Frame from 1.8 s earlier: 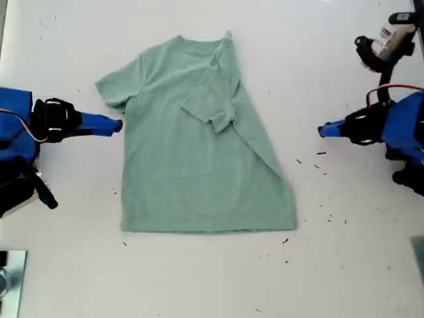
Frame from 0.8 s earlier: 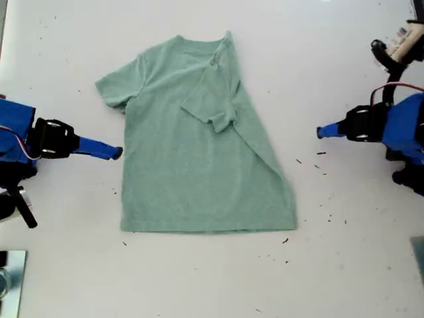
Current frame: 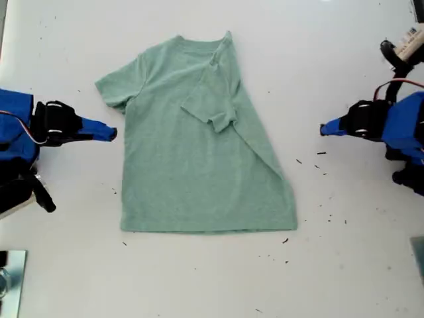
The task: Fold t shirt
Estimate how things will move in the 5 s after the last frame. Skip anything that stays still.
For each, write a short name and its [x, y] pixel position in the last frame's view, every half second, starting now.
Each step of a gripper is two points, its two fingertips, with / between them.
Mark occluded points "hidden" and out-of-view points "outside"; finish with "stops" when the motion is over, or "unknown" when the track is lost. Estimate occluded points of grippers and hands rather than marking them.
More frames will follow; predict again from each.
robot's left gripper: [113, 139]/[113, 139] [95, 88]/[95, 88] [97, 55]/[121, 51] [93, 56]/[95, 56] [103, 76]/[126, 73] [111, 96]/[128, 93] [123, 66]/[123, 66] [153, 72]/[153, 72] [201, 92]/[208, 93] [166, 75]/[168, 75] [117, 139]/[117, 139]

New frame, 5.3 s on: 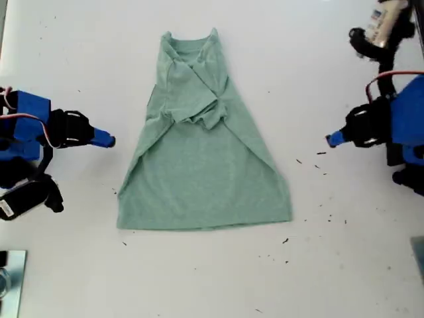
green t-shirt: [200, 146] [200, 146] [201, 146] [205, 146] [211, 147] [204, 146] stops
robot's left gripper: [115, 142]/[115, 142] [115, 143]/[115, 143] [115, 143]/[115, 143] [115, 143]/[115, 143] [115, 143]/[115, 143] [115, 143]/[115, 143] [115, 143]/[115, 143] [114, 143]/[114, 143] [111, 175]/[111, 175] [126, 188]/[149, 196] [145, 198]/[150, 200]
robot's right gripper: [333, 137]/[331, 138] [301, 148]/[275, 161] [294, 181]/[277, 188] [297, 179]/[297, 179] [289, 168]/[289, 168] [215, 189]/[211, 192] [264, 157]/[246, 172] [328, 139]/[326, 139] [326, 137]/[324, 137] [327, 134]/[326, 134] [327, 134]/[325, 134]

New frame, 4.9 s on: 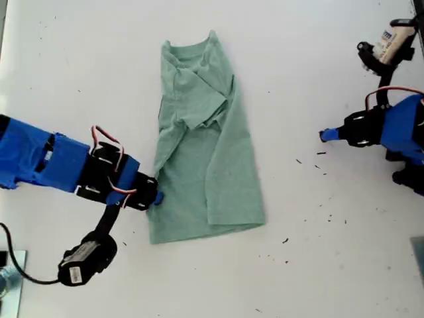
green t-shirt: [203, 146] [193, 142] [198, 141] [210, 141] [214, 142] [214, 142] [214, 142] [214, 142] [214, 143] [213, 145] [212, 154]
robot's left gripper: [146, 198]/[156, 202] [130, 171]/[131, 171] [198, 195]/[198, 195] [238, 184]/[255, 193] [166, 141]/[181, 147] [118, 148]/[119, 148] [123, 154]/[123, 154] [176, 197]/[196, 207] [194, 207]/[214, 218] [207, 210]/[209, 211] [208, 228]/[209, 229]
robot's right gripper: [327, 134]/[325, 134] [327, 134]/[325, 134] [327, 134]/[325, 134] [327, 134]/[325, 134] [327, 134]/[325, 134] [327, 134]/[325, 134] [327, 143]/[325, 143] [290, 163]/[267, 176] [275, 186]/[250, 199] [260, 204]/[256, 206] [250, 221]/[250, 221]

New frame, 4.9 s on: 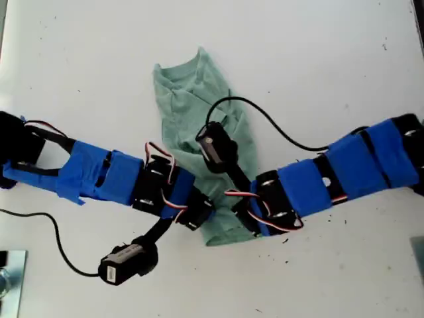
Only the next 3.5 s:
green t-shirt: [212, 146] [211, 175] [206, 158] [201, 137] [200, 136] stops
robot's left gripper: [209, 215]/[209, 216] [204, 252]/[204, 253] [204, 182]/[205, 182] [152, 94]/[162, 88] [110, 111]/[113, 107] [115, 141]/[118, 140] [114, 148]/[117, 147] [114, 148]/[117, 147]
robot's right gripper: [251, 211]/[251, 211] [249, 239]/[248, 239] [221, 144]/[221, 145] [253, 47]/[237, 44] [341, 72]/[328, 69] [285, 167]/[284, 168] [230, 191]/[229, 193] [233, 36]/[232, 36]

